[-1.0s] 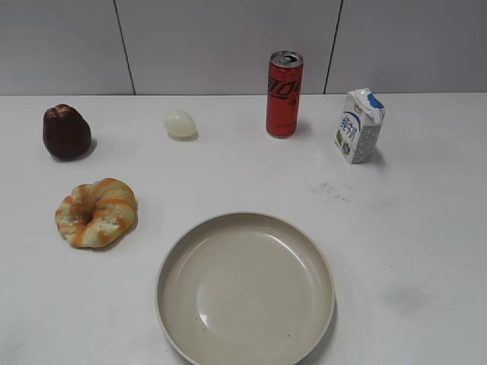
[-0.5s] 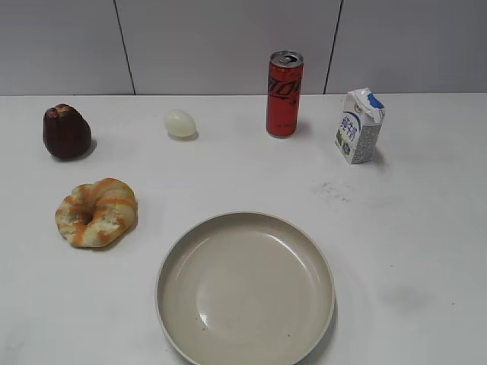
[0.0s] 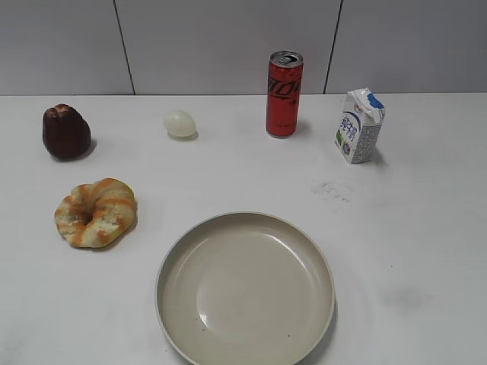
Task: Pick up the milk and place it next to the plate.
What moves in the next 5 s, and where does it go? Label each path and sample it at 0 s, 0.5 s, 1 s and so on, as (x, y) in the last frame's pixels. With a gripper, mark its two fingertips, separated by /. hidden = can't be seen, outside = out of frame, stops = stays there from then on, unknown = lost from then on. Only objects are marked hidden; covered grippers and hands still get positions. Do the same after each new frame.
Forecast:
white and blue milk carton: (360, 126) (360, 126) (360, 126) (360, 126) (360, 97) (361, 24) (268, 111) (258, 175) stops
robot's right gripper: outside outside (429, 37)/(471, 35) (339, 101)/(371, 94) (349, 129)/(364, 125) (341, 16)/(357, 9) (252, 118)/(258, 103) (252, 188)/(255, 172) (240, 150)/(253, 117) outside (426, 47)/(467, 48)

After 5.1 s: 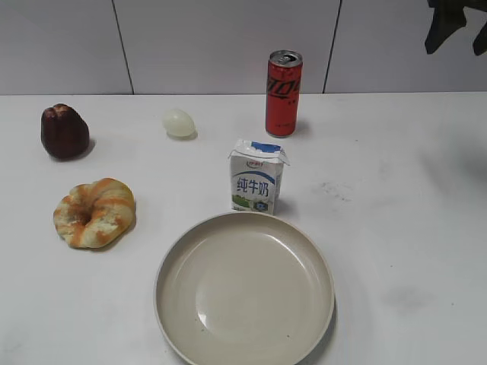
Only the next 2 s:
robot's right gripper: (426, 41)/(468, 44) outside outside outside outside

